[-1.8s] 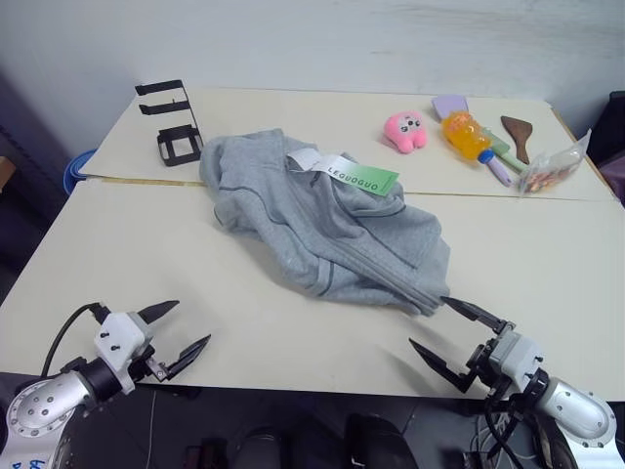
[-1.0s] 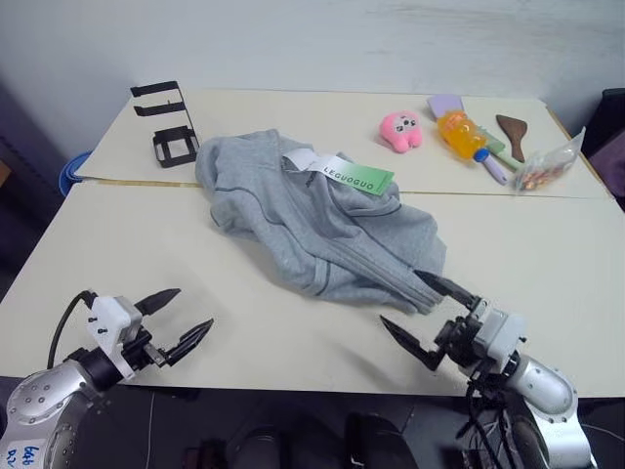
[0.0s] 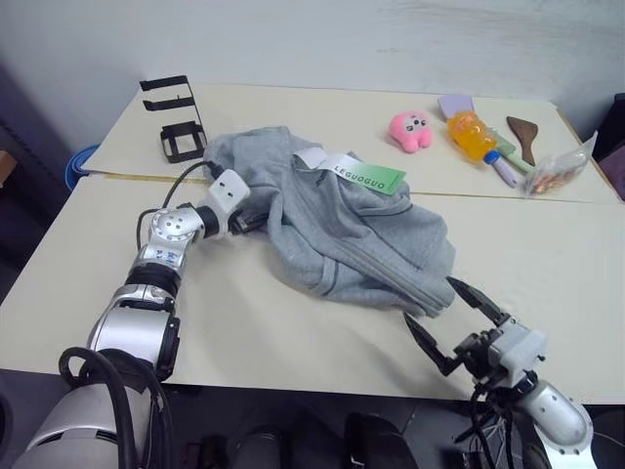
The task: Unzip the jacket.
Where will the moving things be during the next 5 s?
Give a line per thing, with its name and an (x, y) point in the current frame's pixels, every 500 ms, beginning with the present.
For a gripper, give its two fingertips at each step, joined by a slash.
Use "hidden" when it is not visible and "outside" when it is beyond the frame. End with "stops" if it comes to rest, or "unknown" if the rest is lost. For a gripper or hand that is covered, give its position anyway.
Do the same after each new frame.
grey zip-up jacket: (334, 221) (316, 255) (297, 288) (284, 311) (280, 316) (281, 311) (282, 307) (285, 307) (282, 306) stops
green and white paper tags: (351, 169) (328, 205) (305, 242) (290, 265) (286, 267) (285, 264) (284, 261) (290, 261) (284, 261) (276, 260) (275, 259)
left gripper: (258, 192)/(275, 212) (240, 259)/(254, 280) (223, 326)/(233, 347) (215, 305)/(226, 331) (233, 214)/(246, 244) (233, 214)/(243, 237) (234, 214)/(241, 230) (222, 218)/(231, 247) (212, 220)/(219, 240) (201, 220)/(205, 226) (205, 232)/(208, 236)
right gripper: (446, 277)/(402, 312) (439, 284)/(405, 322) (431, 291)/(408, 333) (426, 270)/(408, 312) (411, 227)/(394, 262) (412, 226)/(400, 250) (412, 225)/(406, 238) (373, 225)/(370, 260) (373, 227)/(371, 263) (384, 230)/(380, 263) (361, 222)/(354, 252)

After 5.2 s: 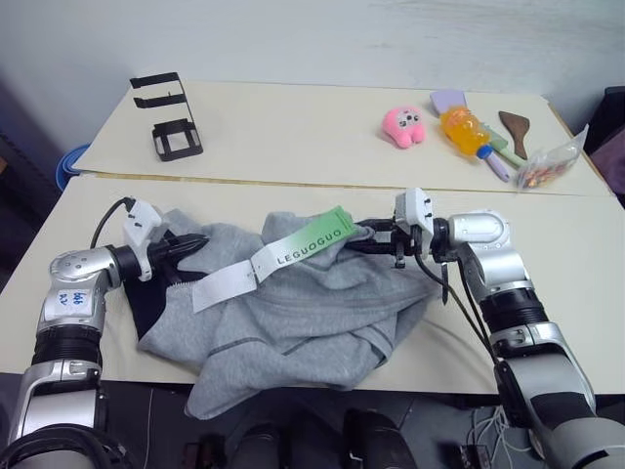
grey zip-up jacket: (277, 305) (300, 267) (298, 266) (297, 266) (303, 268) (321, 280) (329, 286) (321, 285) (314, 284) stops
green and white paper tags: (275, 258) (270, 209) (268, 208) (271, 209) (277, 210) (291, 213) (291, 215) (284, 216) (276, 217) (274, 212) (281, 203)
left gripper: (207, 235)/(210, 239) (208, 207)/(211, 211) (186, 200)/(205, 209) (192, 219)/(207, 258) (250, 282)/(251, 329) (247, 290)/(248, 334) (216, 283)/(220, 323) (219, 264)/(226, 303) (222, 245)/(233, 282) (230, 237)/(243, 273) (244, 233)/(256, 269)
right gripper: (352, 225)/(344, 244) (372, 172)/(370, 177) (398, 158)/(374, 190) (444, 234)/(431, 276) (435, 294)/(429, 324) (473, 354)/(467, 375) (467, 344)/(468, 383) (381, 297)/(381, 321) (294, 250)/(294, 259) (272, 222)/(271, 225) (303, 206)/(302, 210)

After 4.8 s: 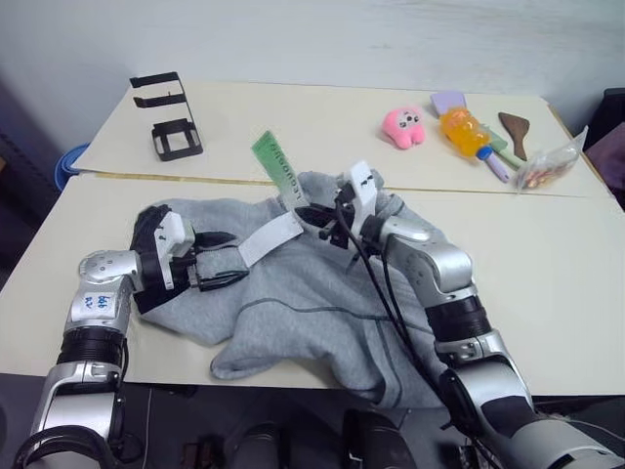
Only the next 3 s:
green and white paper tags: (274, 205) (291, 200) (298, 198) (351, 192) (459, 216) (545, 230) (560, 235)
left gripper: (237, 236)/(249, 273) (255, 227)/(267, 263) (267, 215)/(280, 252) (255, 233)/(267, 267) (238, 253)/(249, 285) (229, 261)/(240, 293) (220, 267)/(232, 300)
right gripper: (295, 207)/(294, 211) (315, 205)/(313, 209) (325, 208)/(322, 213) (378, 197)/(373, 202) (489, 219)/(484, 223) (574, 228)/(570, 232) (588, 235)/(583, 239)

